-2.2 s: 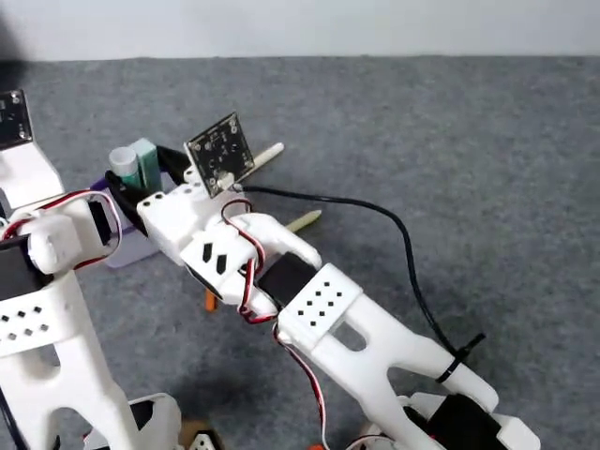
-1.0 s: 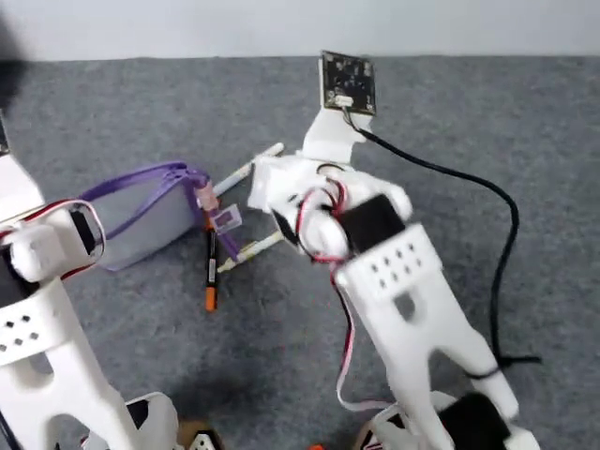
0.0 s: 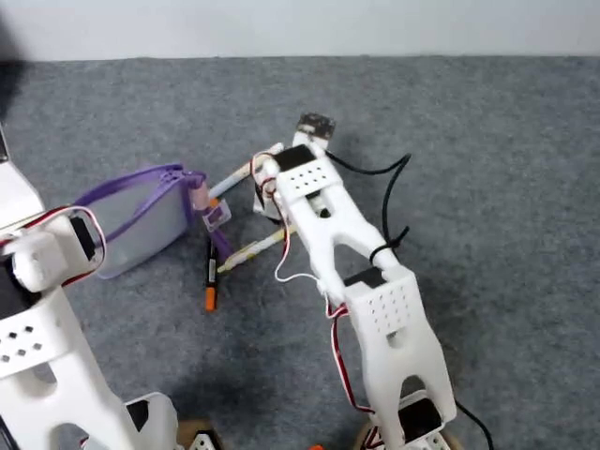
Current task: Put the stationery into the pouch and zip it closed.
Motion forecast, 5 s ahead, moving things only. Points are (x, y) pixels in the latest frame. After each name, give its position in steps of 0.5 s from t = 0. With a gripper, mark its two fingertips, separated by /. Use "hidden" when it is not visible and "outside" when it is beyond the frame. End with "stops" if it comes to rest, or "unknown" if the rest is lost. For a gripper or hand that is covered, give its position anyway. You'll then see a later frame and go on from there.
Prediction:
yellow highlighter: (269, 241) (271, 242) (273, 244) (218, 185) (122, 117) (108, 141) hidden hidden hidden hidden hidden
right gripper: (286, 228)/(314, 214) (277, 209)/(298, 200) (268, 191)/(282, 186) (201, 126)/(223, 116) (91, 68)/(116, 48) (77, 109)/(99, 91) (108, 131)/(151, 111) (171, 151)/(219, 137) (248, 173)/(286, 169) (253, 182)/(286, 177) (257, 190)/(286, 184)

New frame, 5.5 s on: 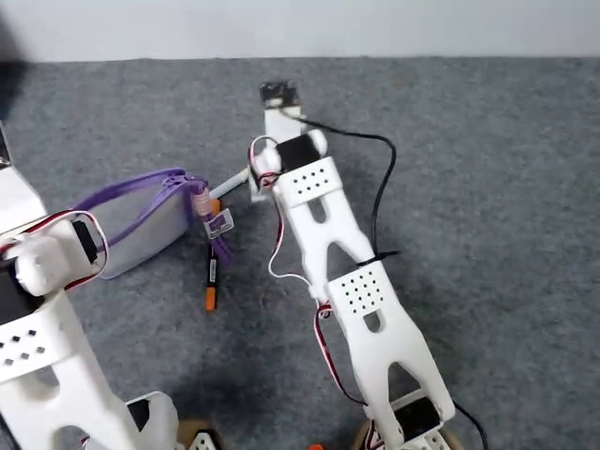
purple mesh zipper pouch: (129, 221) (103, 226) (100, 222) (115, 220) (122, 219) (120, 218) (120, 218) (121, 219) (124, 219) (128, 219) (129, 219)
black and orange marker: (212, 254) (212, 254) (214, 254) (225, 261) (232, 264) (232, 264) (234, 266) (248, 275) (242, 270) (142, 202) (119, 175)
left gripper: (73, 237)/(81, 239) (44, 244)/(52, 246) (39, 246)/(47, 247) (58, 240)/(65, 242) (68, 236)/(76, 238) (68, 236)/(76, 238) (68, 236)/(76, 238) (68, 236)/(76, 238) (70, 236)/(78, 238) (78, 235)/(86, 237) (80, 234)/(87, 236)
right gripper: (261, 199)/(286, 192) (206, 223)/(232, 212) (208, 223)/(234, 216) (213, 213)/(238, 205) (215, 217)/(239, 209) (214, 235)/(238, 226) (218, 241)/(237, 232) (230, 245)/(241, 239) (221, 235)/(235, 228) (114, 166)/(138, 154) (92, 143)/(116, 130)

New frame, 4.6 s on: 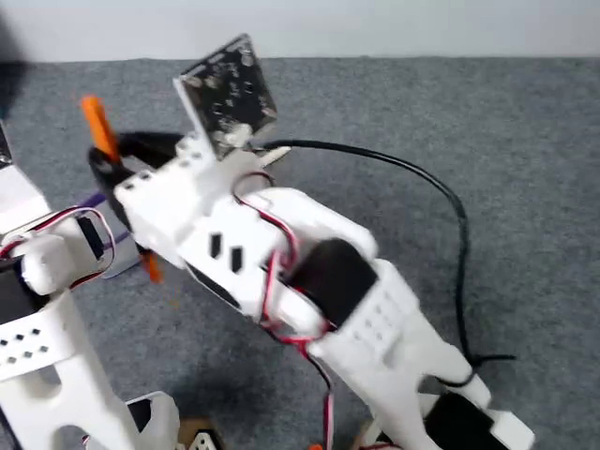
black and orange marker: (122, 188) (119, 171) (116, 157) hidden hidden hidden hidden hidden hidden hidden hidden
beige pen with white cap: (248, 172) (248, 172) (248, 172) (248, 172) (248, 172) (248, 172) (249, 175) (249, 173) (249, 170) (255, 178) (274, 209)
right gripper: (93, 152)/(118, 139) (92, 141)/(115, 127) (104, 132)/(125, 117) (170, 129)/(187, 111) (236, 127)/(249, 106) (242, 159)/(267, 141) (243, 183)/(263, 156) (241, 184)/(258, 158) (238, 179)/(253, 156) (246, 192)/(258, 171) (266, 216)/(276, 200)

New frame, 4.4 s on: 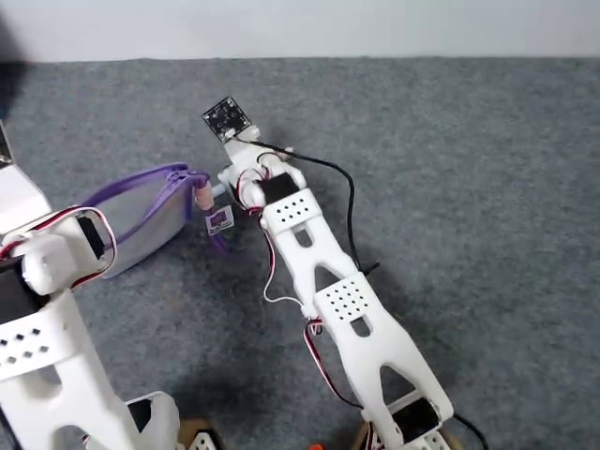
beige pen with white cap: (251, 172) (270, 203) hidden hidden (272, 229) hidden hidden hidden hidden (244, 190) (148, 127)
right gripper: (242, 188)/(255, 165) (262, 211)/(272, 194) (260, 221)/(270, 206) (251, 228)/(262, 214) (265, 234)/(275, 222) (273, 240)/(283, 229) (280, 246)/(291, 235) (289, 258)/(300, 249) (288, 246)/(300, 238) (227, 172)/(245, 163) (130, 113)/(157, 103)

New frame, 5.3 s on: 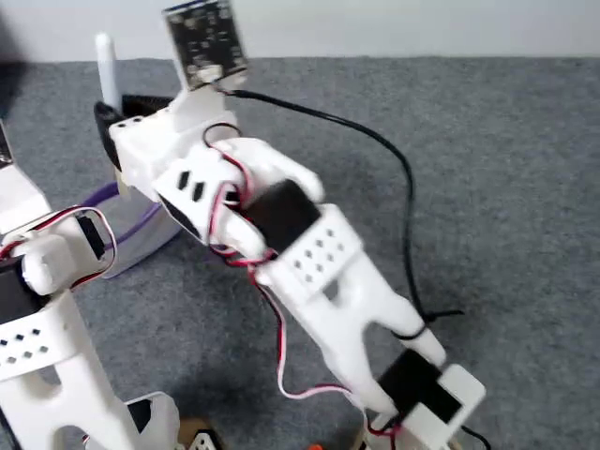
beige pen with white cap: (116, 120) hidden hidden (140, 220) stops
right gripper: (97, 105)/(123, 98) (123, 167)/(150, 157) (174, 196)/(203, 182) (198, 213)/(228, 196) (202, 209)/(221, 196) (221, 203)/(233, 194) (228, 201)/(238, 193) (220, 203)/(230, 195) (212, 206)/(222, 198) (197, 205)/(207, 197) (208, 198)/(219, 190)

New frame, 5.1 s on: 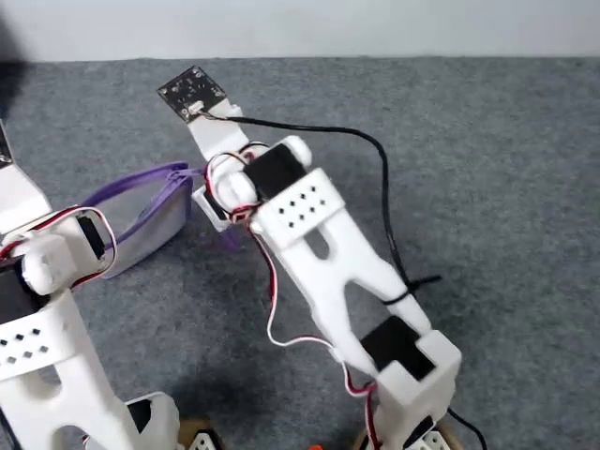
purple mesh zipper pouch: (130, 218) (150, 223) (165, 229) (173, 229) (169, 212) (165, 212) (172, 194) (191, 208) (202, 209) (207, 202) (214, 214)
black and orange marker: hidden hidden (167, 220) (173, 221) (169, 203) (161, 199) (178, 183) hidden hidden hidden hidden
beige pen with white cap: (141, 220) (149, 231) (167, 231) (173, 232) (170, 217) hidden (122, 180) (152, 199) (162, 198) (160, 185) (163, 196)
left gripper: (80, 234)/(87, 236) (80, 239)/(117, 233) (71, 245)/(128, 228) (49, 261)/(103, 234) (90, 258)/(138, 239) (152, 206)/(195, 206) (126, 185)/(179, 170) (85, 209)/(133, 186) (80, 234)/(127, 209) (98, 258)/(148, 237) (115, 246)/(162, 228)
right gripper: (212, 197)/(222, 188) (225, 186)/(237, 177) (216, 167)/(235, 153) (220, 152)/(243, 137) (184, 122)/(204, 108) (139, 123)/(157, 110) (192, 71)/(216, 55) (181, 101)/(204, 84) (187, 103)/(210, 87) (204, 87)/(226, 73) (230, 116)/(251, 102)

